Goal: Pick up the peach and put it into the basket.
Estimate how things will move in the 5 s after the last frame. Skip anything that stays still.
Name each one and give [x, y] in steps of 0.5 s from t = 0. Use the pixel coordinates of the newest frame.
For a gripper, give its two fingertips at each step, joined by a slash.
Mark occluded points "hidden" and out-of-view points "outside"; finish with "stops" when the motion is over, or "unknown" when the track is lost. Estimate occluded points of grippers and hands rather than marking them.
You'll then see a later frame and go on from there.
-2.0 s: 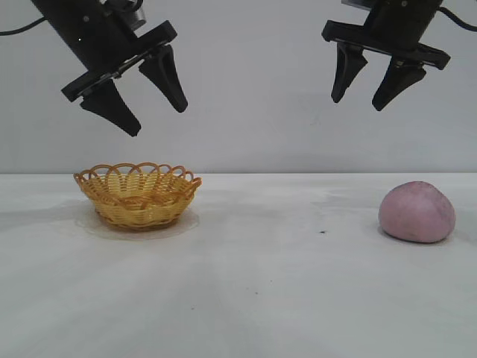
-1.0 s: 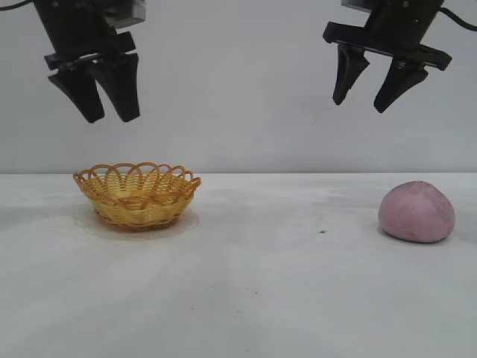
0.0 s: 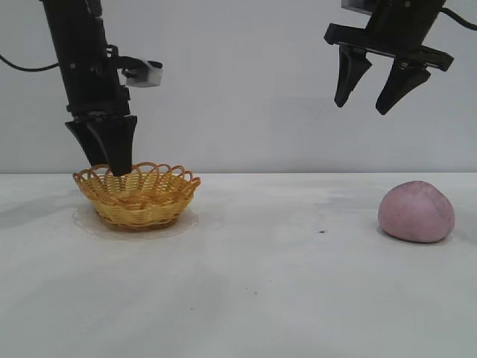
yellow wicker basket: [137, 196] [139, 192] [161, 164] [202, 115] [266, 156] [256, 180] [256, 210] stops
robot's left gripper: [110, 173]/[123, 178] [125, 196]/[129, 197] [132, 144]/[132, 144] [151, 121]/[151, 121] [199, 171]/[199, 171] [197, 193]/[197, 193] [185, 225]/[208, 209] [154, 194]/[194, 170] outside/[18, 190] outside outside

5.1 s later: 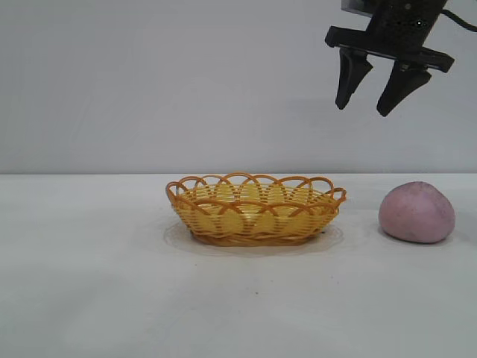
pink peach: [417, 213] [417, 213] [417, 213] [417, 213] [417, 213] [417, 213] [417, 213] [392, 188] [352, 151] [311, 123] [262, 157]
robot's right gripper: [345, 113]/[371, 118] [348, 114]/[373, 118] [352, 113]/[377, 116] [376, 119]/[403, 122] [400, 111]/[426, 116] [406, 149]/[433, 155] [395, 192]/[422, 195] [411, 215]/[416, 215] [402, 135]/[402, 135] [306, 112]/[306, 112] [260, 153]/[260, 153]

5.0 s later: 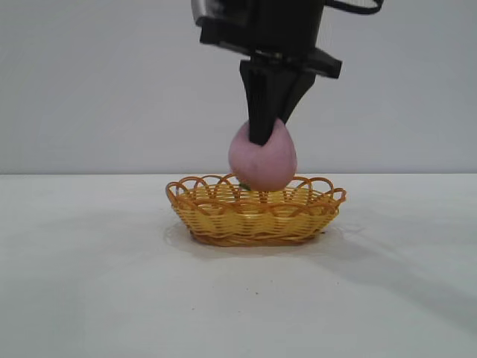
pink peach: [262, 155] [264, 180] [256, 201] stops
robot's right gripper: [261, 149]/[261, 149] [251, 165]/[269, 166] [263, 166]/[286, 164] [366, 129]/[391, 129] outside outside outside stops

